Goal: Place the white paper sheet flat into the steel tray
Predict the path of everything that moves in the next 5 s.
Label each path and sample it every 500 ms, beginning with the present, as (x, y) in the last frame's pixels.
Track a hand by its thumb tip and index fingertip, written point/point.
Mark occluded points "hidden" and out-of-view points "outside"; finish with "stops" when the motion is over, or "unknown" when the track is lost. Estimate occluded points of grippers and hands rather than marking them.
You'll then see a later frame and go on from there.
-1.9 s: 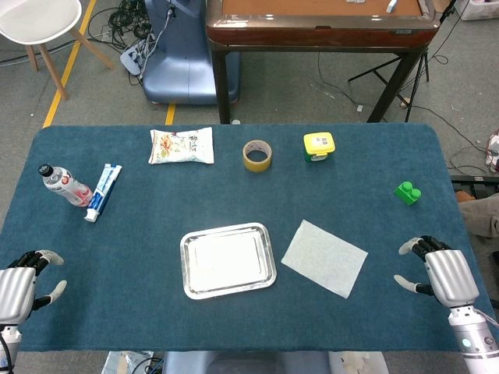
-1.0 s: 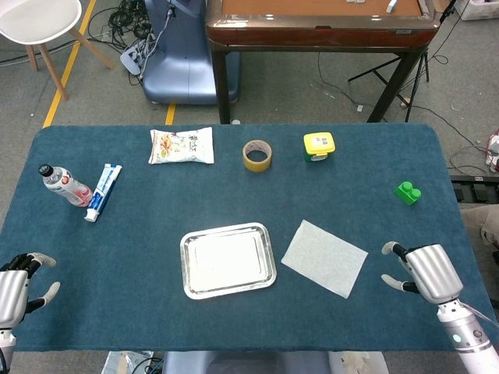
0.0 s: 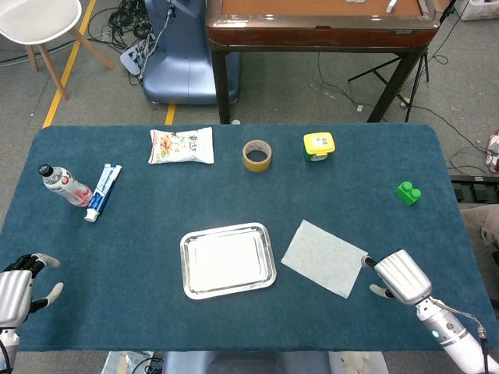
white paper sheet: (324, 258) (324, 258) (324, 258) (324, 258) (324, 258) (322, 256) (319, 250) (320, 248) (323, 246) (324, 242) (324, 238)
right robot hand: (370, 286)/(364, 264) (367, 290)/(359, 270) (362, 291)/(340, 254) (357, 292)/(334, 253) (351, 291)/(328, 254) (346, 289)/(323, 253) (342, 281)/(331, 264) (342, 273)/(336, 266) (345, 258)/(344, 256) (354, 248)/(351, 244) (355, 239)/(351, 235)

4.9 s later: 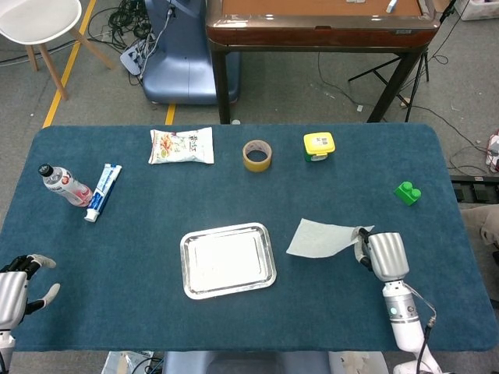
white paper sheet: (325, 238) (321, 235) (322, 230) (314, 222) (286, 214) (270, 227) (270, 245) (266, 256) (258, 266) (251, 271) (250, 267)
right robot hand: (358, 241)/(354, 236) (343, 230)/(339, 229) (336, 218)/(330, 217) (322, 204)/(315, 203) (290, 198)/(284, 198) (268, 218)/(264, 216) (268, 241)/(264, 238) (269, 255)/(264, 252) (268, 268)/(264, 265) (269, 275)/(265, 271) (275, 269)/(270, 265)

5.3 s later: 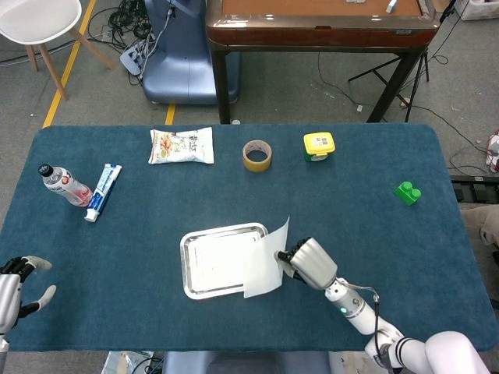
white paper sheet: (252, 262) (249, 259) (245, 262) (239, 264) (238, 266) (238, 266) (238, 266) (238, 266) (237, 266) (235, 265) (233, 263)
right robot hand: (280, 262)/(276, 258) (285, 258)/(281, 254) (280, 262)/(276, 258) (274, 271)/(267, 255) (275, 275)/(264, 256) (277, 274)/(263, 260) (273, 276)/(259, 261) (266, 280)/(252, 266) (262, 280)/(248, 266) (258, 278)/(244, 265) (254, 276)/(241, 262)

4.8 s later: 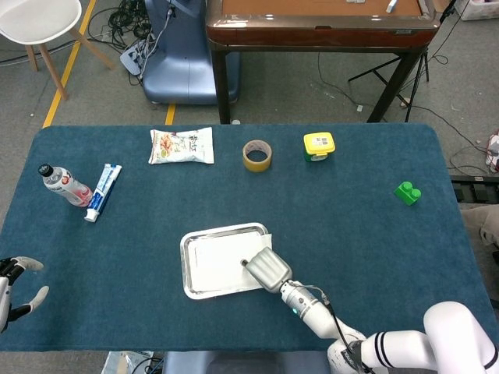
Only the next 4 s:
left robot hand: (48, 287)/(43, 267) (47, 287)/(42, 267) (46, 288)/(41, 268) (42, 288)/(37, 264) (39, 287)/(32, 257) (39, 287)/(32, 255) (43, 287)/(37, 257) (49, 289)/(44, 259) (54, 289)/(50, 260)
right robot hand: (256, 277)/(242, 263) (252, 275)/(239, 261) (247, 274)/(235, 260) (245, 273)/(232, 260) (245, 271)/(229, 255) (253, 267)/(236, 248) (269, 259)/(255, 240) (306, 252)/(297, 232) (340, 252)/(335, 230)

